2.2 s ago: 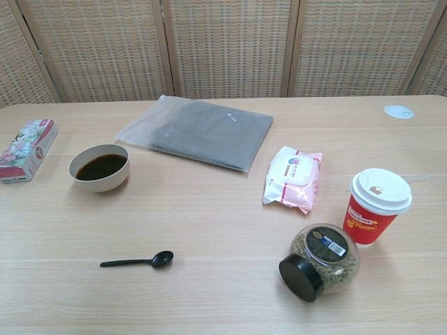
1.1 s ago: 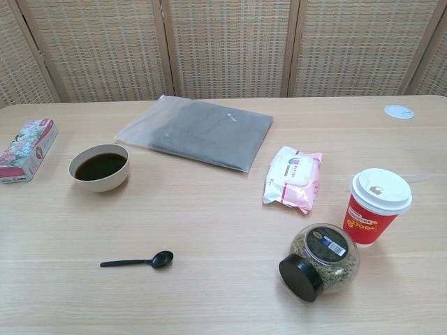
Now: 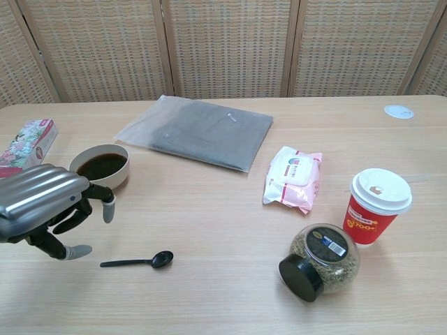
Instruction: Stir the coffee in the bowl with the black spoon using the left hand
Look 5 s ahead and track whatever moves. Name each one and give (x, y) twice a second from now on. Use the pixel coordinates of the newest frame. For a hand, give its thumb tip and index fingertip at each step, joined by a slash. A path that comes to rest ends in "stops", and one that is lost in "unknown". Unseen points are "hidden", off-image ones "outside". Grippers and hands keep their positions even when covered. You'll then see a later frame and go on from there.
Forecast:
left robot hand: (91, 248)/(108, 222) (103, 266)/(119, 241) (112, 270)/(127, 246) (119, 262)/(132, 243) (121, 258)/(133, 238) (116, 257)/(128, 234) (116, 249)/(121, 238) (115, 249)/(119, 243) (115, 254)/(119, 249) stops

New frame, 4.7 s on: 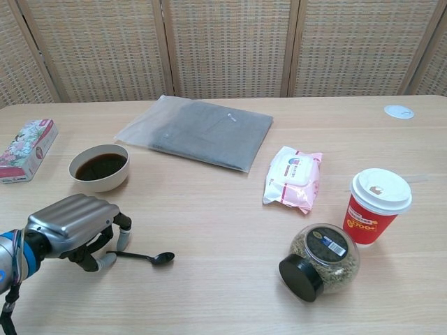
black plastic spoon: (144, 257) (144, 259) (143, 260) (143, 259) (134, 260) (129, 231) (109, 169) (86, 144) (76, 144) (80, 151) (99, 152)
left robot hand: (115, 256)/(119, 251) (117, 256)/(120, 251) (117, 256)/(120, 251) (117, 256)/(119, 250) (110, 252)/(113, 247) (103, 222)/(106, 216) (85, 155)/(88, 149) (66, 122)/(70, 118) (59, 121)/(63, 117) (68, 131)/(72, 127) (91, 136)/(95, 133)

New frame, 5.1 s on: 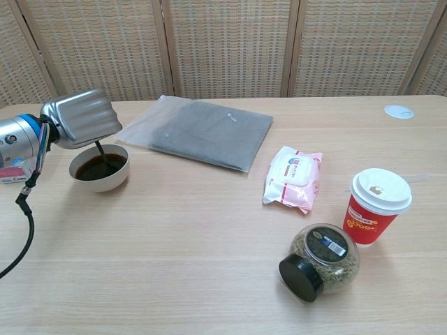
black plastic spoon: (102, 152) (106, 150) (91, 154) (96, 154) (97, 151) (92, 154) (92, 156) (96, 152) (93, 151) (97, 159) (101, 164)
left robot hand: (94, 137)/(98, 133) (97, 134)/(101, 130) (79, 135)/(83, 131) (84, 138)/(88, 134) (85, 136)/(89, 132) (80, 140)/(84, 136) (82, 144)/(86, 139) (84, 139)/(88, 134) (80, 136)/(84, 131) (76, 133)/(95, 122) (65, 130)/(95, 99)

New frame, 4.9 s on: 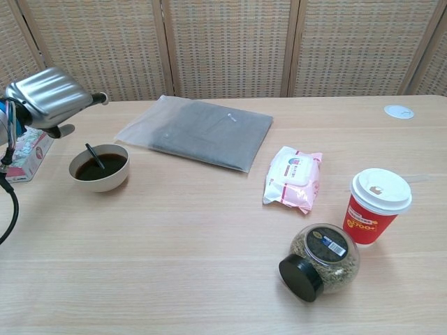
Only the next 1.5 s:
left robot hand: (74, 127)/(105, 104) (31, 144)/(54, 80) outside outside

